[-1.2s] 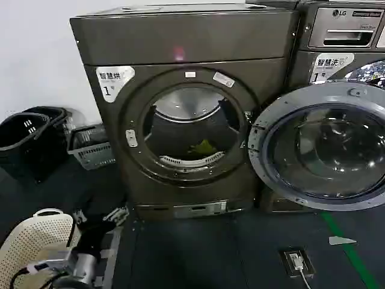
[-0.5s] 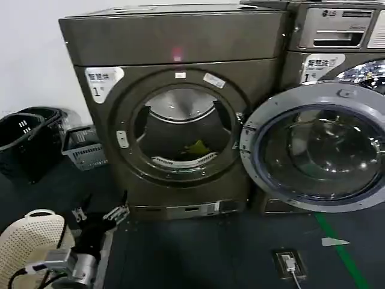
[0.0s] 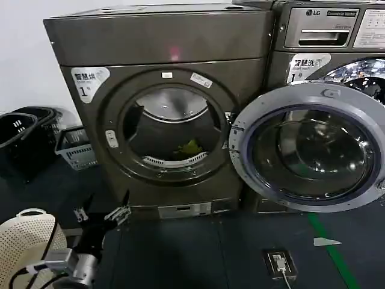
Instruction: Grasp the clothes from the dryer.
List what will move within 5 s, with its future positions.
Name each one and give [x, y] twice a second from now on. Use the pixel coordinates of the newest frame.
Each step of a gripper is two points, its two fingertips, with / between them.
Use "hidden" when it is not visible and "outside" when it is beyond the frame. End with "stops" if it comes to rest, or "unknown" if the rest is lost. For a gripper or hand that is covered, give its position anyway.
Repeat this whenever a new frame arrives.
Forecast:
yellow-green cloth: [189, 148] [178, 149] [172, 149] [169, 152] [169, 158] [169, 165] [169, 172] stops
black two-finger gripper: [93, 193]/[128, 190] [95, 191]/[130, 189] [98, 189]/[132, 188] [100, 187]/[134, 185] [104, 185]/[138, 185] [106, 185]/[140, 185] [111, 180]/[144, 182] [125, 161]/[155, 163] [140, 142]/[166, 144] [149, 144]/[171, 143] [154, 160]/[173, 155]

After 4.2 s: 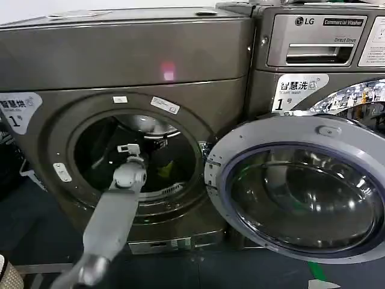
yellow-green cloth: [167, 171] [167, 171] [167, 171] [167, 171] [165, 172] [164, 173] [169, 165] [176, 155] [168, 154] [161, 154] [153, 154]
black two-finger gripper: [146, 134]/[170, 136] [151, 151]/[172, 148] [156, 167]/[174, 159] [161, 180]/[174, 169] [162, 177]/[171, 171] [163, 175]/[167, 172] [166, 156]/[169, 155] [169, 134]/[173, 134] [160, 131]/[163, 131] [150, 129]/[154, 129] [141, 127]/[144, 127]

